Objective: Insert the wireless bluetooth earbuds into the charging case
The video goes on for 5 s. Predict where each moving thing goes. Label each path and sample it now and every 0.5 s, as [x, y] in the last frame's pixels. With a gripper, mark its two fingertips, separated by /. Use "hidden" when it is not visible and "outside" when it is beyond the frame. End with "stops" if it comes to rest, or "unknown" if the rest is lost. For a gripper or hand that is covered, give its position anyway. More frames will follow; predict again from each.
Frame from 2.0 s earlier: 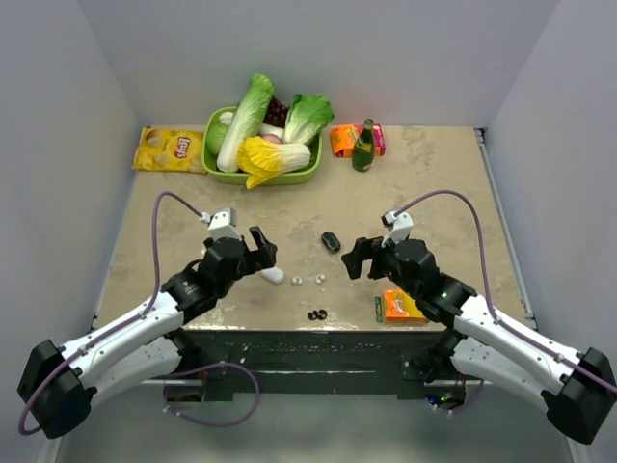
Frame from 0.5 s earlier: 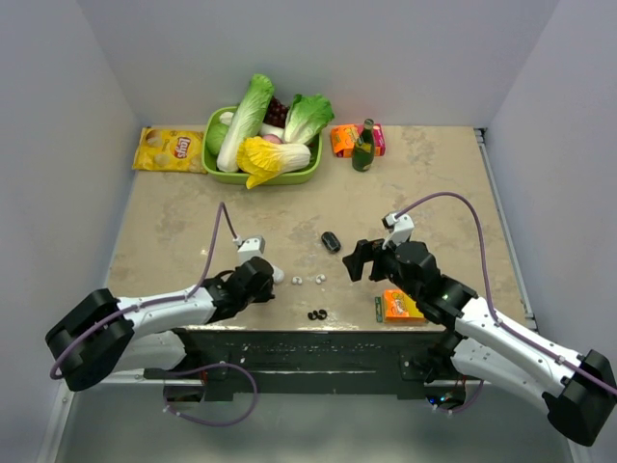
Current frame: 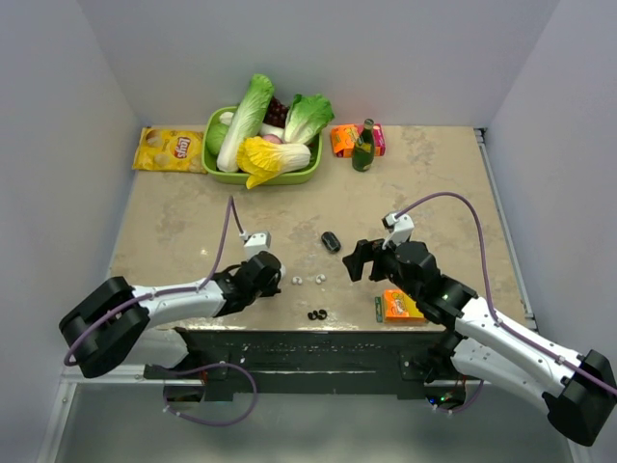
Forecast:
white charging case: [274, 273] hidden hidden hidden hidden hidden hidden hidden hidden hidden [303, 249]
robot's left gripper: [275, 280]/[275, 280] [259, 269]/[283, 268] [248, 270]/[280, 264] [251, 270]/[284, 266] [255, 271]/[287, 269] [255, 273]/[285, 271] [255, 272]/[285, 270] [256, 271]/[286, 269] [258, 271]/[282, 269] [258, 257]/[284, 257] [301, 247]/[317, 269]
robot's right gripper: [344, 258]/[373, 250] [344, 259]/[373, 251] [345, 259]/[374, 251] [345, 259]/[374, 250] [345, 258]/[374, 250] [345, 260]/[374, 251] [345, 260]/[374, 251] [345, 260]/[374, 251] [345, 260]/[374, 251] [344, 251]/[373, 243] [336, 237]/[365, 226]

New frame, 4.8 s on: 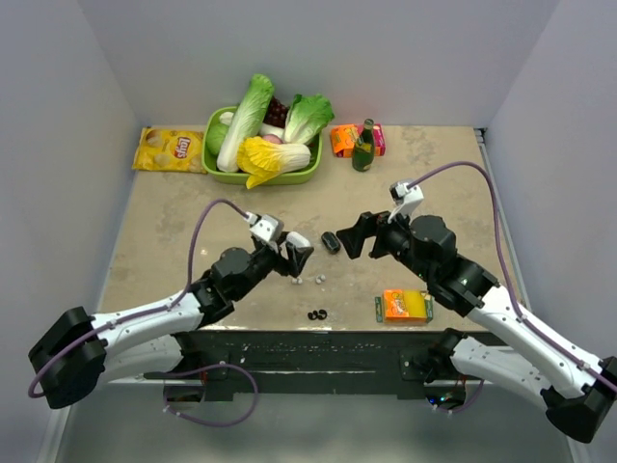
white charging case: [298, 242] [309, 257] [312, 262] [314, 265] [314, 266] [312, 264] [312, 264] [313, 264] [314, 264] [319, 259] [329, 259]
robot's left gripper: [290, 233]/[312, 247] [308, 245]/[321, 271] [313, 253]/[325, 279] [314, 253]/[325, 280] [311, 252]/[324, 279] [308, 250]/[321, 276] [308, 251]/[322, 277] [309, 251]/[323, 277] [308, 251]/[323, 276] [307, 241]/[328, 273] [312, 253]/[329, 286]
robot's right gripper: [338, 232]/[368, 223] [329, 252]/[356, 239] [314, 264]/[339, 250] [312, 268]/[338, 253] [314, 265]/[341, 251] [321, 261]/[347, 248] [315, 263]/[334, 252] [317, 261]/[328, 254] [318, 258]/[320, 257] [323, 253]/[324, 252] [337, 248]/[338, 247]

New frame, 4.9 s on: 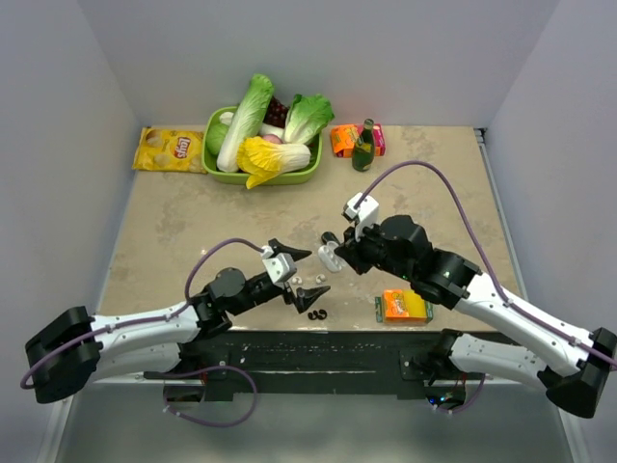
white charging case: [330, 257] [323, 278] [324, 285] [324, 286] [324, 286] [323, 286] [311, 282] [296, 273] [283, 263] stops
robot's left gripper: [312, 253]/[329, 286] [322, 271]/[329, 304] [325, 276]/[328, 301] [326, 278]/[329, 300] [327, 284]/[329, 293] [327, 285]/[328, 294] [311, 287]/[313, 295] [289, 264]/[292, 272] stops
robot's right gripper: [337, 248]/[338, 247] [326, 266]/[326, 265] [325, 274]/[326, 273] [325, 274]/[326, 273] [325, 274]/[326, 273] [325, 274]/[325, 272] [318, 261]/[335, 238] [322, 278]/[330, 271] [322, 279]/[324, 278] [303, 276]/[309, 272] [312, 276]/[314, 274]

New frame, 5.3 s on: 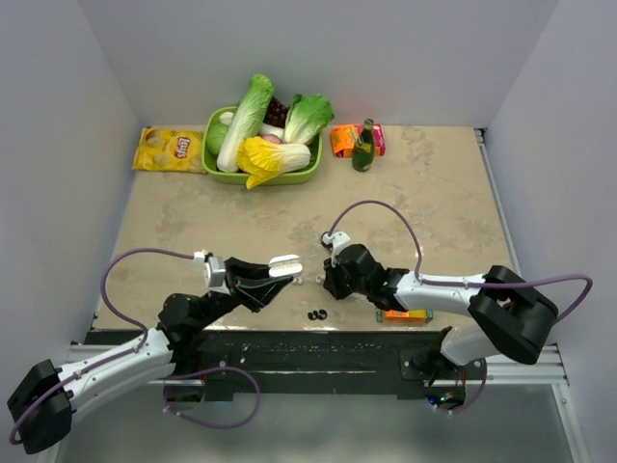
white charging case: [285, 266] [286, 266] [286, 267] [286, 267] [286, 267] [286, 267] [287, 267] [287, 267] [287, 267] [288, 268] [299, 280]
white earbud: [320, 279] [320, 279] [321, 278] [321, 278] hidden hidden hidden hidden hidden hidden [331, 270]
robot's left gripper: [288, 267]/[292, 275] [288, 267]/[292, 276] [289, 268]/[292, 276] [289, 267]/[292, 276] [289, 268]/[292, 276] [289, 267]/[293, 276] [289, 267]/[293, 276] [290, 267]/[294, 276] [290, 268]/[294, 276] [291, 268]/[294, 276] [302, 281]/[304, 290]
robot's right gripper: [323, 285]/[324, 284] [325, 281]/[326, 280] [327, 271]/[328, 271] [312, 274]/[326, 267] [307, 279]/[319, 272] [308, 280]/[319, 275] [315, 275]/[323, 271] [323, 274]/[328, 272] [328, 274]/[330, 273] [338, 260]/[338, 260] [332, 276]/[332, 275]

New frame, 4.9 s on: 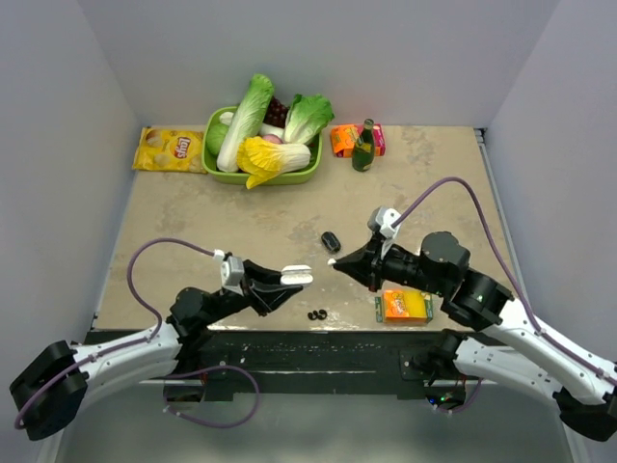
white charging case: [297, 276] [307, 301] [310, 309] [310, 310] [310, 309] [310, 307] [310, 304] [309, 300] [294, 293] stops
white earbud: [332, 261] [328, 310] [323, 312] [320, 313] [318, 312] [317, 311] [316, 308] [316, 305] [303, 296] stops
robot's left gripper: [298, 276]/[301, 284] [309, 301]/[309, 310] [313, 310]/[311, 320] [314, 311]/[313, 321] [314, 311]/[313, 321] [314, 309]/[313, 319] [314, 304]/[313, 314] [312, 300]/[312, 310] [298, 292]/[299, 303] stops
robot's right gripper: [334, 262]/[334, 262] [332, 310]/[332, 309] [326, 312]/[326, 312] [323, 312]/[323, 312] [321, 312]/[321, 312] [319, 311]/[319, 310] [320, 313]/[322, 302] [345, 265]/[357, 253] [323, 280]/[324, 279] [304, 289]/[305, 288] [301, 280]/[301, 280]

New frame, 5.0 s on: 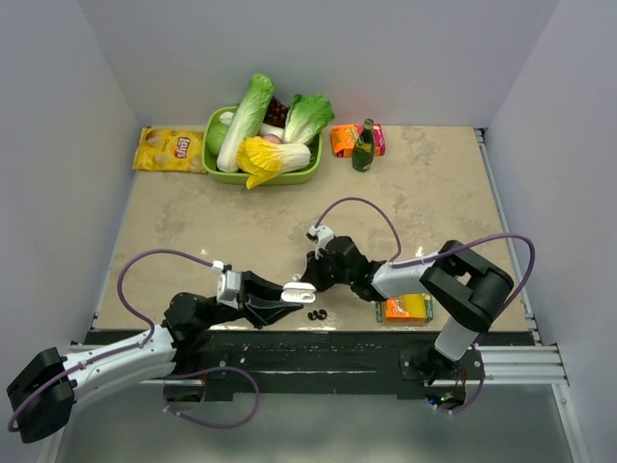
white earbud: [296, 278] [288, 270] [281, 263] hidden hidden hidden hidden hidden hidden [289, 257] hidden
robot's right gripper: [301, 280]/[301, 280] [298, 269]/[303, 266] [293, 267]/[302, 262] [278, 268]/[285, 263] [264, 269]/[271, 265] [275, 268]/[282, 264] [280, 262]/[289, 257] [272, 269]/[280, 264] [275, 267]/[284, 262] [287, 267]/[297, 262] [280, 255]/[290, 249]

